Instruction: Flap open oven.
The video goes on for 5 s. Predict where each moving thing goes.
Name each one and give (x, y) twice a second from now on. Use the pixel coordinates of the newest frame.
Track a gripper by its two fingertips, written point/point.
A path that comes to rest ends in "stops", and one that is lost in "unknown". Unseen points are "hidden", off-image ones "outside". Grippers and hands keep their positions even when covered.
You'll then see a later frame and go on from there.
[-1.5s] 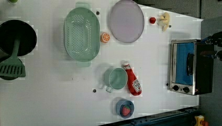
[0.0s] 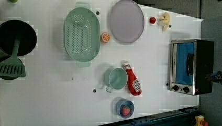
blue oven door with black handle: (185, 64) (185, 64) (185, 64) (185, 64) (185, 64) (185, 64) (182, 64) (174, 63) (167, 63) stops
robot gripper: (208, 79)/(206, 77) (215, 72)/(214, 70) (204, 67)/(204, 66) (195, 67)/(195, 66) (190, 67)/(190, 65) (188, 66)/(188, 65) (183, 65)/(183, 64) (170, 64)/(170, 63) (161, 65)/(161, 63) (160, 63)/(160, 62) (164, 57)/(164, 55)

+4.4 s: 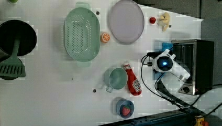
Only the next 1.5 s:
robot gripper: (160, 65)/(160, 63) (161, 57)/(161, 55) (177, 58)/(176, 55) (192, 69)/(192, 66)

